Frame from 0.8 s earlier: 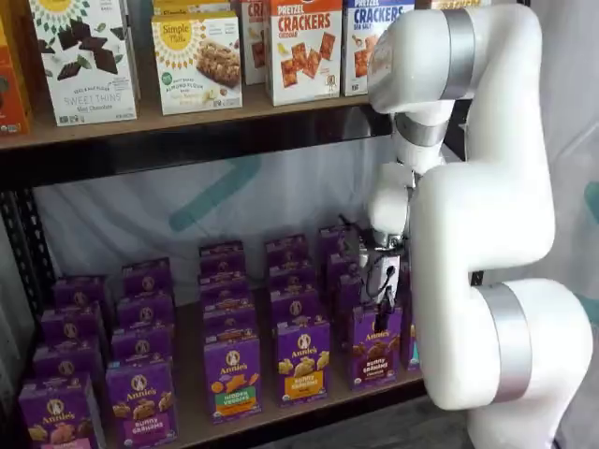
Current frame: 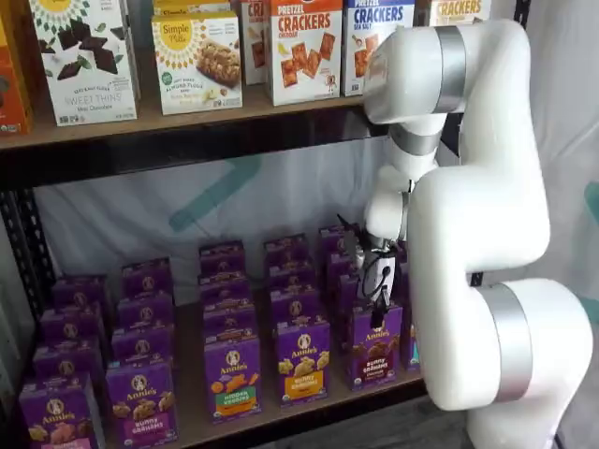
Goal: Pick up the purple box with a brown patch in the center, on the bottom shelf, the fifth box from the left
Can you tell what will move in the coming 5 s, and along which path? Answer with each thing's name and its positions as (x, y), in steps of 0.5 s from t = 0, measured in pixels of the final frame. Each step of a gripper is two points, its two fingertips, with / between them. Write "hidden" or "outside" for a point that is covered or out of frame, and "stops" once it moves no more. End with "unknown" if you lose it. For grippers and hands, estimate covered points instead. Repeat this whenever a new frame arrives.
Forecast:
purple chocolate Bunny Grahams box with brown patch: (375, 346) (375, 346) (375, 346) (375, 346) (375, 346) (375, 346) (375, 346) (376, 348) (377, 351) (378, 358) (379, 362)
robot gripper: (375, 328)/(382, 322) (377, 330)/(381, 321) (378, 335)/(379, 323) (379, 340)/(378, 326) (377, 341)/(377, 330) (376, 341)/(375, 332) (376, 341)/(375, 333) (376, 342)/(375, 334) (376, 343)/(376, 335) (377, 348)/(377, 340) (378, 351)/(378, 343)

